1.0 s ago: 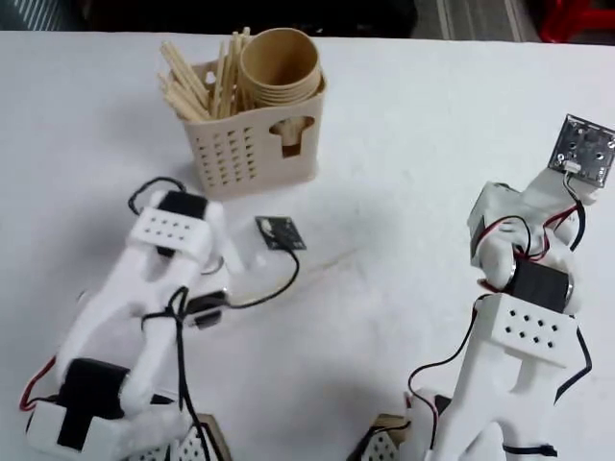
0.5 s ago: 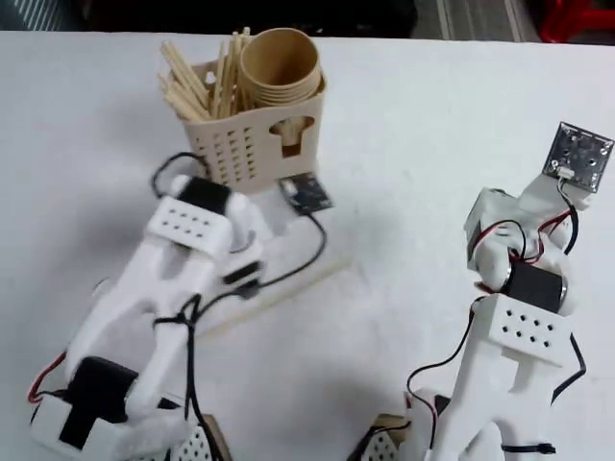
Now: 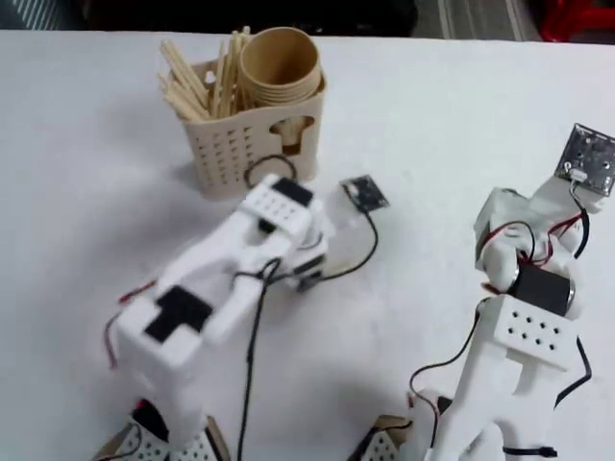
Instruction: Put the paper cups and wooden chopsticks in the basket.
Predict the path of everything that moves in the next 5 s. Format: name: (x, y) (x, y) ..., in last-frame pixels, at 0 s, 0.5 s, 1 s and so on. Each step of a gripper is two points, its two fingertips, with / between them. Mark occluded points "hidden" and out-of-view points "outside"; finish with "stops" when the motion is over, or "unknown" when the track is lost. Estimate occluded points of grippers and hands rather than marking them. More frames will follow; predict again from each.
left gripper: (281, 280)/(286, 286) (258, 221)/(264, 225) (235, 161)/(242, 164) (213, 86)/(220, 89) (199, 27)/(207, 28) (162, 21)/(190, 26) (100, 51)/(159, 61) (96, 125)/(157, 130) (115, 179)/(160, 178) (135, 207)/(140, 207) (160, 238)/(165, 238)
right gripper: (504, 215)/(498, 213) (501, 217)/(495, 215) (498, 218)/(493, 216) (497, 219)/(491, 217) (497, 219)/(491, 217) (497, 218)/(491, 216) (495, 210)/(489, 208) (474, 201)/(469, 200) (436, 206)/(431, 206) (426, 213)/(421, 213) (393, 247)/(388, 247)

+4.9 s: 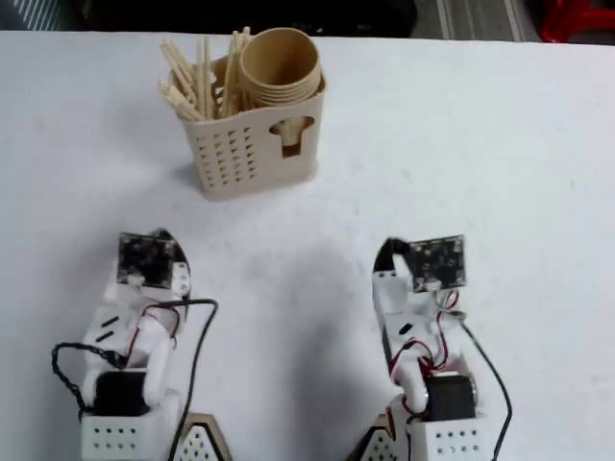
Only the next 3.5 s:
left gripper: (159, 229)/(163, 229) (167, 276)/(172, 276) (173, 314)/(179, 315) (173, 317)/(179, 318) stops
right gripper: (394, 238)/(389, 238) (391, 280)/(385, 280) (388, 315)/(382, 315) (388, 318)/(382, 318) stops

